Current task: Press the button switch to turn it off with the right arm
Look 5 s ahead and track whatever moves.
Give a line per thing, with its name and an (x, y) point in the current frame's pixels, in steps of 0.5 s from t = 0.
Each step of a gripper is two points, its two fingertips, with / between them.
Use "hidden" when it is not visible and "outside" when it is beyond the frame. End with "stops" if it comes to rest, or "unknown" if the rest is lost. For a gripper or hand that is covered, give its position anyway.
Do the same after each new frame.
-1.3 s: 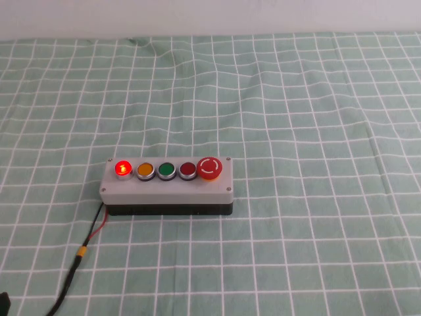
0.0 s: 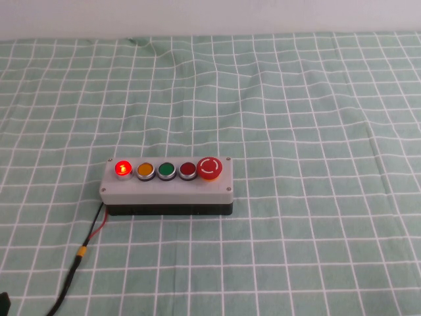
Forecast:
black robot gripper: outside outside outside outside outside outside (203, 109)/(208, 115) (156, 151)/(160, 156) (128, 153)/(131, 158) outside outside

